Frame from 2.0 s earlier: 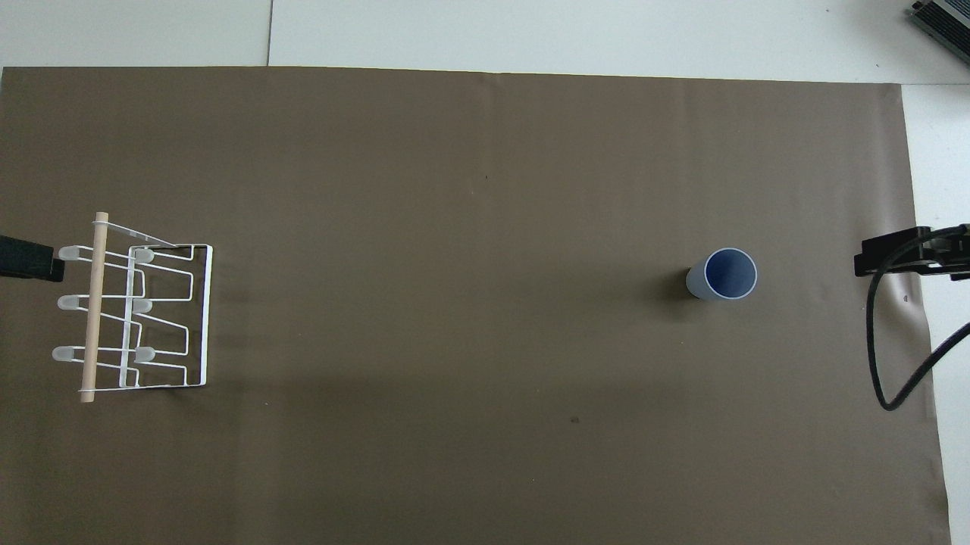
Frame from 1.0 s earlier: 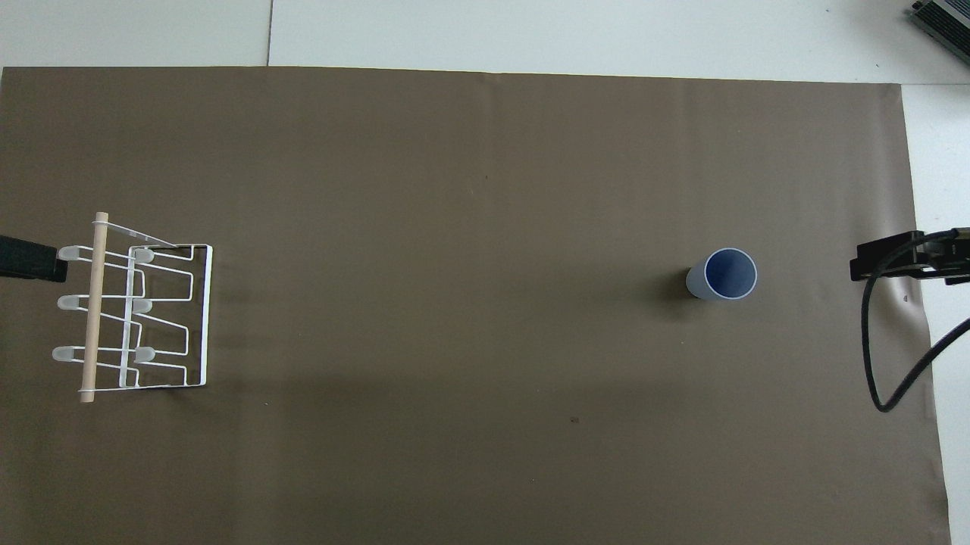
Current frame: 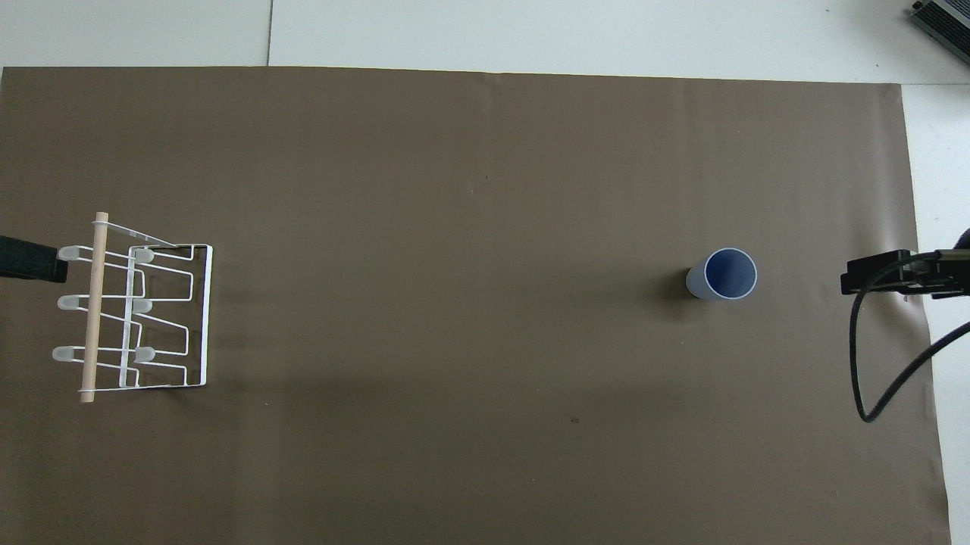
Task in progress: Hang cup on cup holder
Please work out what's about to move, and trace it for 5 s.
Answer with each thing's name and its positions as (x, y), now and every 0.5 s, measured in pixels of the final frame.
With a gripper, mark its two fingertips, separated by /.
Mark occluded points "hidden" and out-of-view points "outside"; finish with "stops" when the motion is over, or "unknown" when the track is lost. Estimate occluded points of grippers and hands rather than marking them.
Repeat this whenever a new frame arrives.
robot's right gripper: (935, 289)/(850, 284) (919, 277)/(837, 276) (906, 259)/(827, 258) (905, 261)/(826, 260) (905, 261)/(826, 260) (898, 258)/(819, 259) (895, 255)/(817, 255) (853, 235)/(782, 236) (816, 226)/(753, 235) (805, 255)/(750, 268) (783, 268)/(749, 278)

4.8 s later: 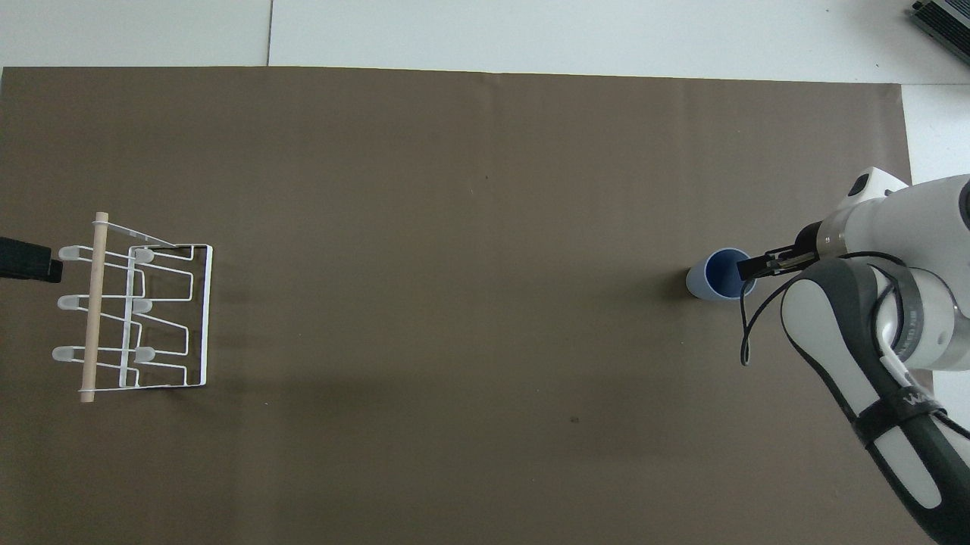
blue plastic cup: (721, 276) (722, 276) (724, 277) (707, 236) (696, 229) (671, 225) (630, 216) (505, 186) (461, 173) (432, 197) (405, 217)
robot's left gripper: (66, 269)/outside (66, 269)/outside (66, 269)/outside (66, 269)/outside (76, 268)/outside (97, 241)/(11, 244) (159, 227)/(79, 248) (218, 238)/(141, 243) (241, 268)/(182, 218) (301, 278)/(268, 200) (330, 279)/(310, 191)
robot's right gripper: (794, 263)/(745, 276) (766, 274)/(760, 275) (756, 256)/(754, 256) (735, 228)/(732, 228) (734, 226)/(731, 226) (701, 226)/(698, 226) (609, 220)/(607, 219) (557, 207)/(556, 205) (494, 207)/(493, 204) (478, 230)/(477, 227) (444, 249)/(443, 246)

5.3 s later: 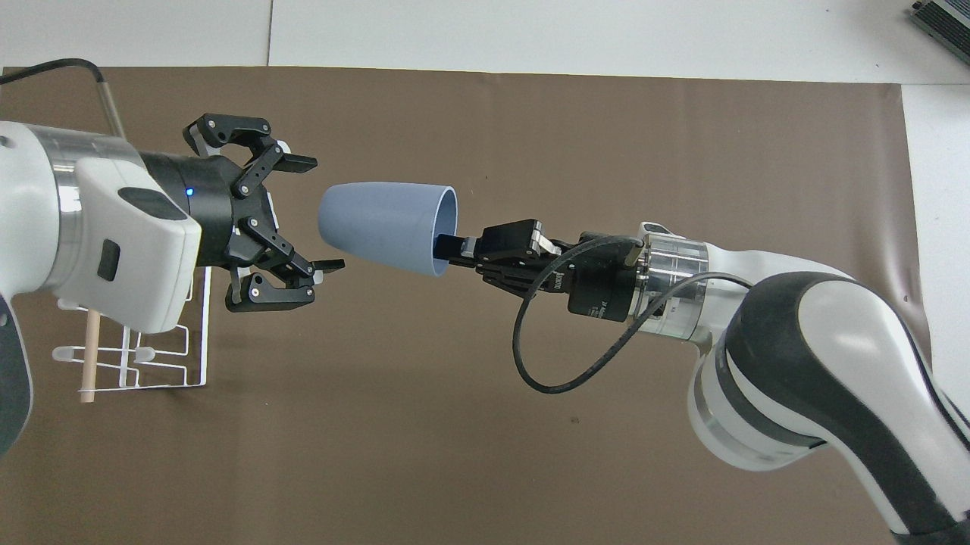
blue plastic cup: (390, 226) (396, 223) (404, 219) (405, 217) (407, 216) (408, 215) (358, 220) (260, 237) (197, 250) hidden (108, 236)
robot's left gripper: (339, 259)/(316, 170) (402, 260)/(383, 173) (423, 259)/(405, 179) (426, 259)/(405, 182) (429, 257)/(407, 186) (430, 258)/(407, 190) (379, 257)/(353, 196) (258, 269)/(231, 213) (175, 296)/(156, 241) (128, 271)/(124, 214) (110, 262)/(114, 207)
robot's right gripper: (444, 248)/(444, 246) (449, 245)/(448, 243) (455, 241)/(454, 239) (459, 238)/(458, 236) (458, 241)/(456, 234) (465, 257)/(456, 224) (551, 254)/(524, 226) (674, 245)/(624, 236) (770, 241)/(700, 238) (891, 254)/(808, 245) (940, 252)/(854, 247)

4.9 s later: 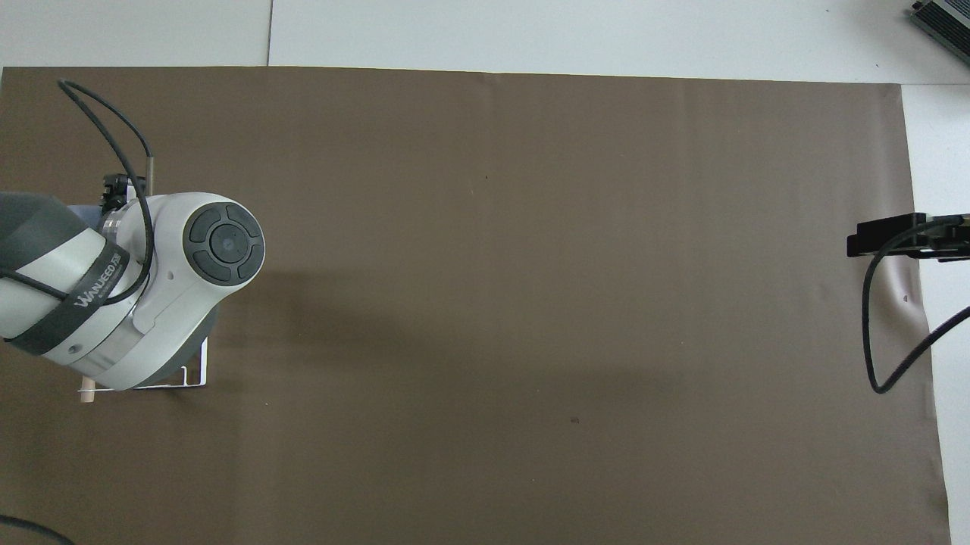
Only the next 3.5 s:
blue plastic cup: (111, 236) (96, 238) (103, 244) hidden (177, 265) stops
robot's left gripper: (111, 264)/(114, 208) (104, 268)/(110, 215) (110, 272)/(118, 209) (105, 275)/(105, 208) (139, 285)/(109, 222) (191, 286)/(130, 250) (180, 293)/(104, 275) (125, 266)/(42, 259)
robot's right gripper: (943, 252)/(856, 246) (934, 257)/(849, 251) (930, 265)/(845, 259) (930, 267)/(845, 261) (929, 267)/(845, 261) (929, 267)/(844, 261) (926, 270)/(842, 264) (925, 275)/(841, 270)

